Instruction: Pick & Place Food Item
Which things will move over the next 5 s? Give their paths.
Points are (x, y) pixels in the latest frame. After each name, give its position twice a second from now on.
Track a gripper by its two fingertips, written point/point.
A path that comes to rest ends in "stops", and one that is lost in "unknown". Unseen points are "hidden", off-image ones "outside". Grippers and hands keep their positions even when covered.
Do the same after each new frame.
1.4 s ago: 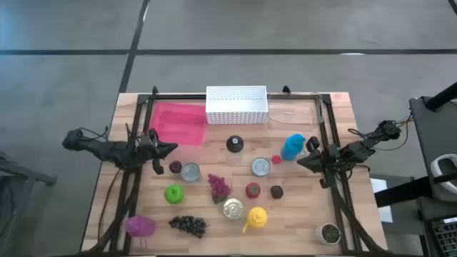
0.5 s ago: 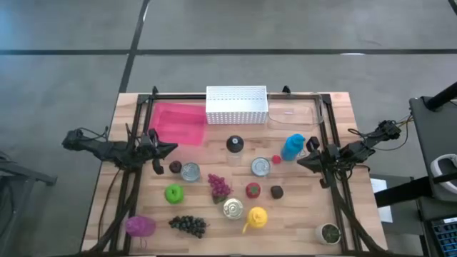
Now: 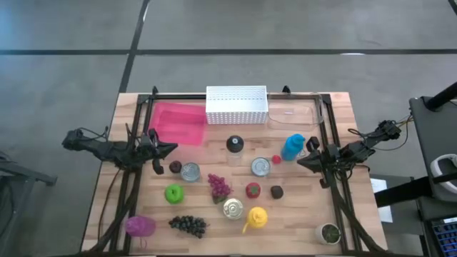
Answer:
robot's right gripper: (297, 162)/(297, 162) (307, 157)/(307, 157) (318, 151)/(318, 151) (302, 150)/(302, 150) (298, 141)/(298, 141) (294, 143)/(294, 142) (291, 142)/(294, 134) (297, 138)/(304, 132) (293, 138)/(301, 134) (291, 140)/(299, 136) (294, 138)/(302, 135)

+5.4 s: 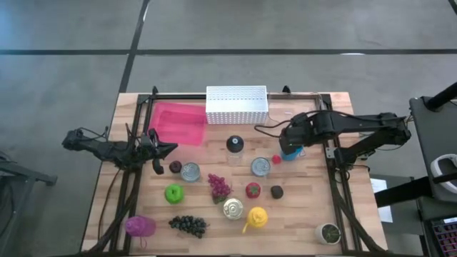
blue bottle: (293, 147) (293, 147) (293, 147) (293, 147) (293, 147) (293, 147) (292, 147) (291, 146) (288, 136) (285, 126) (292, 115)
robot's right gripper: (296, 140)/(303, 137) (295, 140)/(301, 137) (296, 139)/(300, 137) (296, 139)/(299, 138) (296, 139)/(299, 138) (296, 140)/(299, 138) (298, 139)/(301, 138) (296, 138)/(299, 136) (296, 134)/(298, 133) (297, 118)/(299, 117) (304, 96)/(306, 96)

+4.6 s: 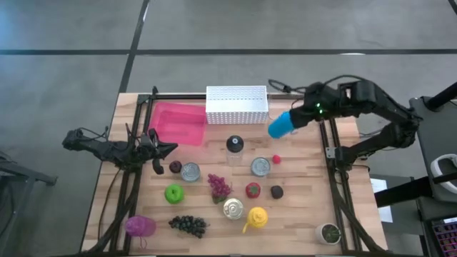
blue bottle: (284, 124) (293, 113) (303, 102) (308, 98) stops
robot's right gripper: (298, 112)/(301, 112) (304, 94)/(307, 93) (309, 86)/(312, 85) (310, 85)/(313, 85) (312, 89)/(314, 89) (310, 89)/(313, 89) (310, 90)/(314, 90) (309, 91)/(315, 90) (308, 88)/(316, 87) (307, 79)/(315, 77) (289, 92)/(297, 88)

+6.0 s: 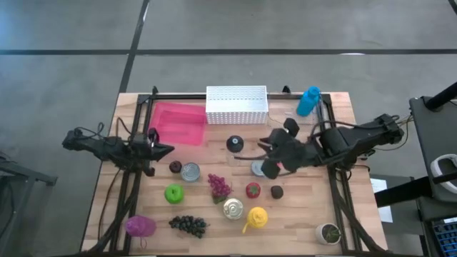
robot's left gripper: (174, 148)/(174, 148) (180, 148)/(180, 149) (192, 157)/(192, 157) (192, 162)/(192, 162) stops
robot's right gripper: (259, 144)/(260, 141) (260, 153)/(261, 151) (257, 162)/(258, 160) (267, 166)/(268, 165) (277, 170)/(278, 169) (274, 177)/(277, 173) (273, 183)/(279, 175) (277, 190)/(284, 183) stops

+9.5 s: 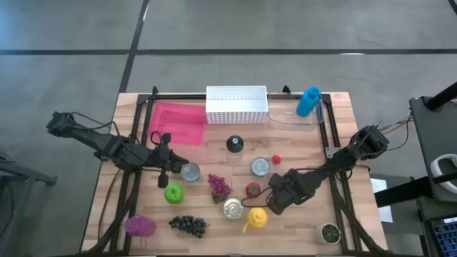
robot's right gripper: (274, 196)/(280, 187) (273, 194)/(279, 187) (273, 187)/(279, 179) (265, 163)/(272, 155) (260, 125)/(268, 117) (249, 104)/(256, 98) (247, 105)/(254, 99) (247, 106)/(254, 101) (246, 106)/(255, 100) (246, 106)/(257, 98) (243, 111)/(253, 100)

